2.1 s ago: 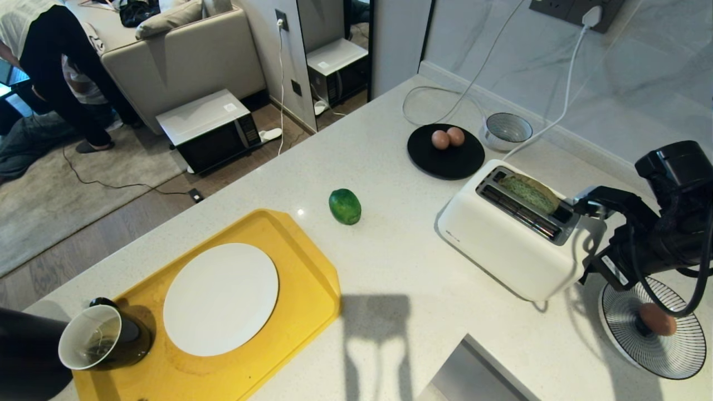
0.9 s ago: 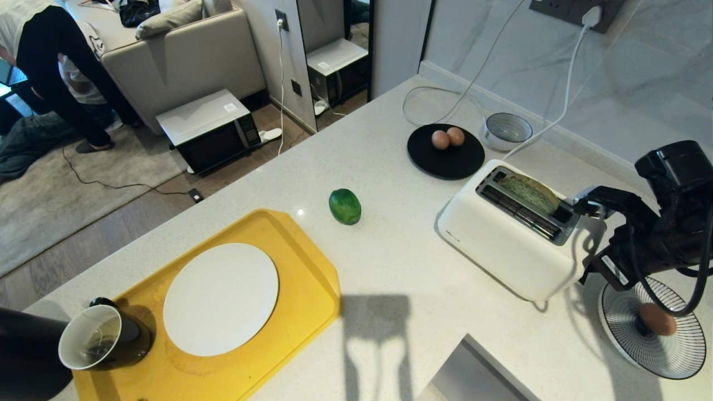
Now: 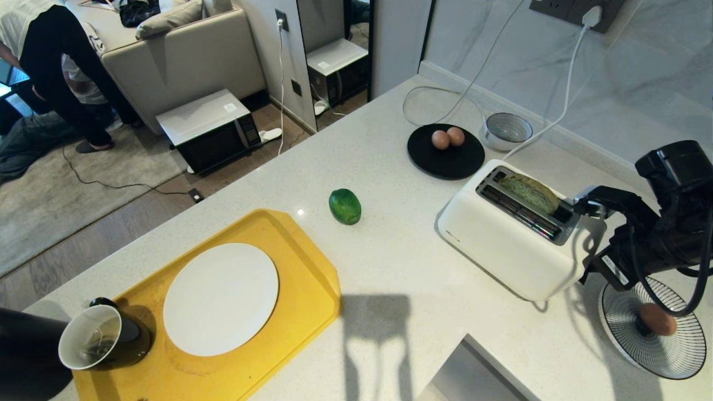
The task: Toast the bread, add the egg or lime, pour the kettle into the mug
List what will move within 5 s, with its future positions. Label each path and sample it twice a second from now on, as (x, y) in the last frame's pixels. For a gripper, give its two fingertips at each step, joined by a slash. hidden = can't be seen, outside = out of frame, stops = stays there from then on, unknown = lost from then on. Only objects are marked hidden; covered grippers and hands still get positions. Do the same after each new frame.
green bread slice: (522, 203) (522, 203) (522, 203) (522, 203) (522, 203) (522, 203) (522, 203) (526, 199) (532, 192) stops
black toaster lever: (583, 280) (583, 280) (583, 280) (583, 280) (583, 280) (584, 278) (585, 277) (589, 273) (599, 263) stops
robot's right gripper: (595, 269)/(595, 269) (596, 269)/(597, 269) (596, 269)/(597, 269) (596, 269)/(597, 269) (596, 268)/(597, 268) (597, 268)/(597, 267) (598, 268)/(599, 267) (602, 266)/(603, 265) (637, 251)/(638, 251) (694, 215)/(695, 215) outside

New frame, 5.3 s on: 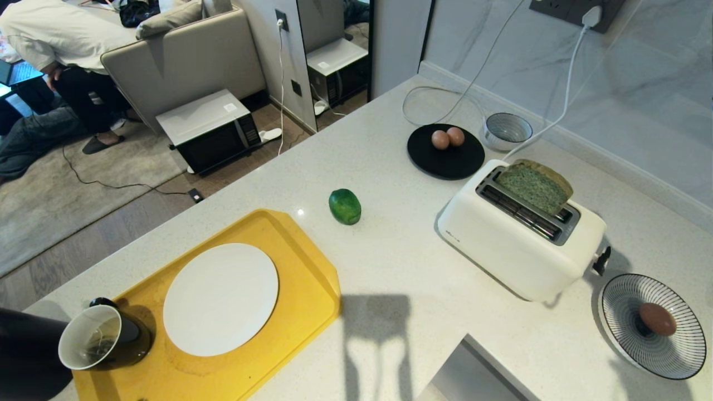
green bread slice: (534, 190) (534, 190) (534, 190) (533, 190) (531, 190) (530, 190) (531, 190) (551, 179) (575, 166) (598, 153) (626, 150)
robot's right gripper: outside (703, 197)/outside (640, 185)/(690, 161) (588, 183)/(634, 152) (558, 195)/(602, 163) (532, 196)/(574, 166) (523, 196)/(565, 167) (536, 187)/(555, 174) (559, 168)/(561, 167) (614, 147)/(616, 145) (665, 141)/(668, 139)

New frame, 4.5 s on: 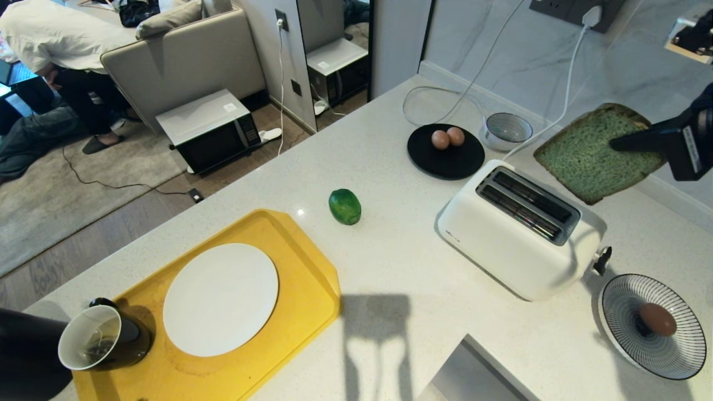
green bread slice: (599, 153) (627, 150) (652, 150) (651, 162) (614, 197) (574, 234) (550, 250) (530, 260) (514, 268) (520, 263) (520, 264)
robot's right gripper: (618, 147)/(620, 146) (667, 140)/(670, 138) (679, 142)/(682, 140) (674, 156)/(677, 154) (655, 179)/(658, 177) (598, 222)/(601, 221) (536, 251)/(538, 251) (513, 256)/(516, 256) (530, 251)/(533, 250) (537, 248)/(545, 248) (511, 253)/(546, 250)

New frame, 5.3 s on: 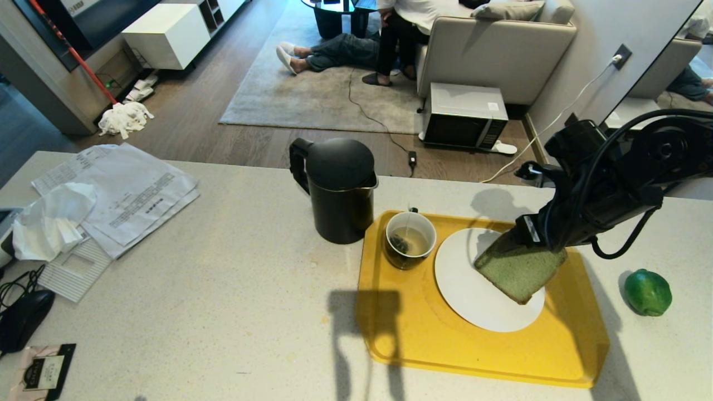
green bread slice: (520, 264) (518, 260) (515, 256) (513, 254) (510, 253) stops
robot's right gripper: (503, 252)/(546, 248) (495, 242)/(541, 234) (490, 235)/(535, 223) (485, 224)/(530, 210) (485, 221)/(530, 207) (532, 212)/(575, 201) (637, 208)/(639, 208) outside outside outside outside

